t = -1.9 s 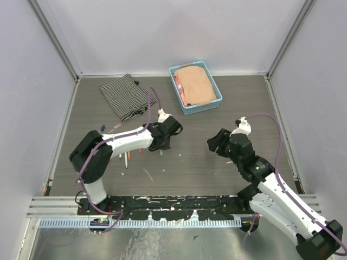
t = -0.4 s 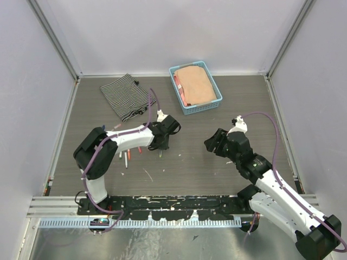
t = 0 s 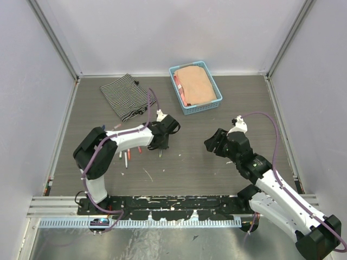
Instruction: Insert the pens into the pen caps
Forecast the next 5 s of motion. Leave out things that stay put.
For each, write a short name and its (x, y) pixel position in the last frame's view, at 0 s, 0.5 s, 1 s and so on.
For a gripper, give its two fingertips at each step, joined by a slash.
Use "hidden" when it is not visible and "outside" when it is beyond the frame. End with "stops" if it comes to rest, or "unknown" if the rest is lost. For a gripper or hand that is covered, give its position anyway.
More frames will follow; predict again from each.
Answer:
white pen: (121, 146) (121, 146) hidden hidden (121, 146) (121, 146) (121, 146) (121, 146) (121, 142) (127, 135) (151, 134)
robot's left gripper: (160, 146)/(163, 146) (158, 140)/(163, 140) (146, 140)/(153, 141) (129, 143)/(135, 141) (117, 149)/(122, 147) (115, 153)/(120, 150) (118, 152)/(122, 151) (120, 151)/(122, 151) (121, 149)/(122, 149) (121, 140)/(122, 139) (152, 139)/(154, 139)
robot's right gripper: (206, 142)/(215, 145) (206, 142)/(215, 145) (204, 142)/(214, 145) (202, 141)/(212, 144) (202, 141)/(212, 144) (202, 141)/(212, 144) (202, 141)/(212, 144) (202, 141)/(212, 144) (202, 141)/(212, 144) (202, 142)/(212, 144) (189, 136)/(197, 137)

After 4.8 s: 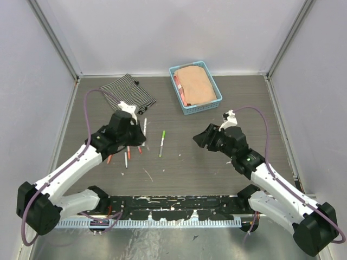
white pen: (144, 132) (166, 138) (170, 139) (170, 139) (172, 140) (174, 140) (176, 141) (177, 141) (178, 141) (182, 139) (193, 135)
robot's left gripper: (143, 138)/(144, 138) (164, 143)/(165, 144) (168, 145)/(169, 146) (165, 144)/(170, 146) (136, 134)/(144, 134) (116, 142)/(125, 140) (117, 147)/(125, 145) (120, 147)/(126, 145) (121, 145)/(126, 144) (122, 144)/(124, 144) (139, 141)/(141, 141)
robot's right gripper: (194, 138)/(203, 139) (174, 138)/(181, 140) (169, 136)/(173, 137) (168, 136)/(170, 136) (172, 136)/(174, 136) (173, 137)/(175, 138) (175, 138)/(177, 138) (175, 138)/(177, 138) (177, 138)/(179, 138) (178, 138)/(180, 138) (192, 130)/(194, 130)

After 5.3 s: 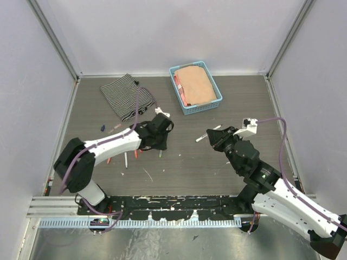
white pen: (209, 133) (217, 135) (220, 136) (209, 137) (188, 140) (181, 140) (177, 140) (175, 141) (173, 140) (165, 137) (148, 130)
robot's left gripper: (163, 146)/(165, 147) (175, 155)/(177, 156) (174, 155)/(180, 158) (169, 142)/(177, 147) (171, 143)/(178, 148) (173, 143)/(179, 148) (173, 142)/(177, 146) (173, 143)/(178, 146) (176, 145)/(176, 146) (166, 142)/(166, 142) (147, 133)/(147, 133)
robot's right gripper: (208, 130)/(210, 131) (220, 133)/(222, 134) (220, 133)/(222, 134) (209, 133)/(211, 134) (187, 135)/(189, 135) (177, 136)/(179, 136) (175, 138)/(176, 138) (174, 139)/(176, 139) (174, 138)/(177, 138) (184, 138)/(191, 137) (179, 159)/(188, 152)

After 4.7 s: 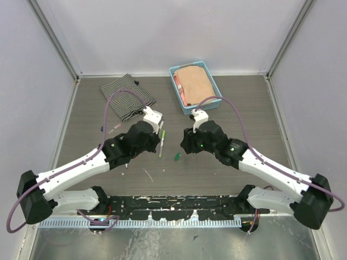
white pen: (158, 134) (138, 126) (136, 127) (134, 127) stops
dark green pen cap: (177, 157) (177, 157) hidden hidden hidden hidden hidden hidden hidden (184, 151) hidden
robot's left gripper: (157, 138)/(158, 139) (139, 131)/(140, 131) (135, 132)/(135, 132) stops
robot's right gripper: (181, 145)/(190, 141) (173, 163)/(183, 154) (171, 162)/(181, 151) (172, 163)/(181, 152) (173, 161)/(178, 154) (177, 156)/(184, 152) (177, 152)/(189, 150) (179, 155)/(190, 148) (179, 155)/(187, 146) (179, 156)/(185, 147) (180, 156)/(186, 149)

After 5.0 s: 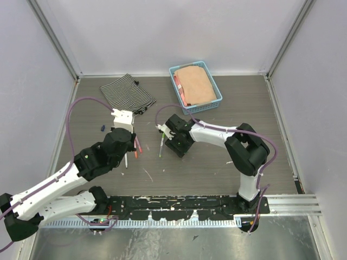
white pen: (133, 128) (133, 128) (133, 128) (133, 128) (133, 128) (133, 128) (133, 128) (138, 129) (151, 133) (166, 139) (177, 143)
dark green pen cap: hidden (185, 156) (188, 153) (190, 151) (190, 151) (190, 151) (191, 151) hidden hidden hidden (191, 120)
robot's left gripper: (133, 133)/(133, 133) (133, 133)/(133, 133) (133, 133)/(133, 133) (133, 133)/(133, 133) (133, 133)/(133, 133) (133, 133)/(133, 133) (133, 133)/(133, 133) (137, 134)/(138, 134) (153, 138)/(154, 138) (173, 146)/(173, 146) (177, 149)/(178, 150)
robot's right gripper: (180, 156)/(185, 149) (182, 155)/(184, 153) (186, 151)/(189, 149) (186, 149)/(193, 147) (188, 151)/(193, 149) (187, 150)/(192, 148) (189, 149)/(191, 148) (188, 139)/(190, 138) (185, 126)/(187, 126) (193, 120)/(195, 121) (192, 117)/(193, 117)

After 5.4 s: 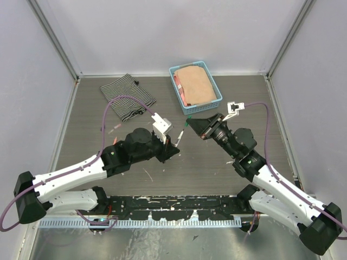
dark green pen cap: (188, 121) (187, 123) (185, 124) (184, 126) (182, 128) (181, 126) (181, 126) (181, 126) (181, 127) (179, 128) (177, 128)
robot's right gripper: (188, 119)/(189, 119) (187, 121)/(188, 121) (186, 122)/(187, 122) (184, 124)/(185, 124) (182, 126)/(183, 126) (180, 132)/(187, 130) (182, 120)/(192, 119) (180, 120)/(187, 120) (180, 120)/(182, 120) (177, 122)/(179, 121) (175, 123)/(177, 122)

